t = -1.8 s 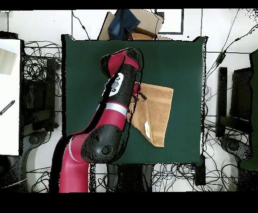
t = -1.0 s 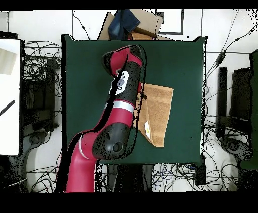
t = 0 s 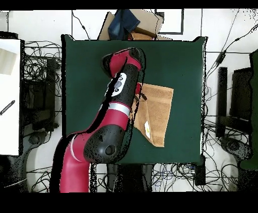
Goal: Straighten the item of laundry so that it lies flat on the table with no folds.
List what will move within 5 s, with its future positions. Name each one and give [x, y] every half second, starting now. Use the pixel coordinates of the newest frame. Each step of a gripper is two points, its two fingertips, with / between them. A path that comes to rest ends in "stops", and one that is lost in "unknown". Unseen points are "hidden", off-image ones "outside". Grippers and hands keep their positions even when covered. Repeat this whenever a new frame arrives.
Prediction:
gripper: [138, 100]/[144, 99] [139, 101]/[145, 101] [142, 105]/[148, 104] [142, 106]/[148, 105] [144, 106]/[150, 106] [144, 106]/[150, 105] [144, 105]/[150, 105] [143, 101]/[149, 100] [143, 101]/[149, 100] [142, 101]/[148, 101] [140, 104]/[146, 103]

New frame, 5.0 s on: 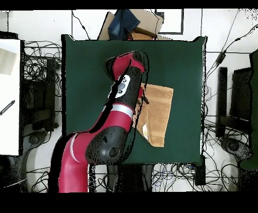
gripper: [140, 104]/[146, 103] [141, 105]/[147, 105] [141, 105]/[147, 105] [141, 105]/[147, 105] [145, 111]/[151, 110] [152, 117]/[159, 117] [149, 110]/[155, 110] [142, 105]/[148, 105] [139, 109]/[146, 109] [137, 111]/[143, 111] [131, 104]/[138, 104]

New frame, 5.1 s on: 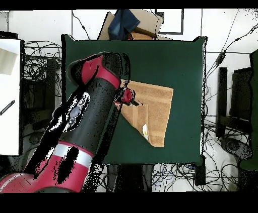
gripper: [130, 105]/[137, 104] [134, 116]/[141, 116] [139, 129]/[146, 130] [129, 143]/[136, 145] [123, 159]/[130, 160] [124, 161]/[131, 163] [125, 157]/[132, 158] [126, 154]/[133, 156] [125, 164]/[132, 166] [121, 174]/[128, 177] [110, 176]/[117, 179]

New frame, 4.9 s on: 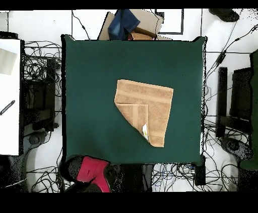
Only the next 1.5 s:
gripper: [111, 177]/[117, 179] [106, 173]/[113, 175] [107, 181]/[113, 184] [103, 194]/[109, 196]

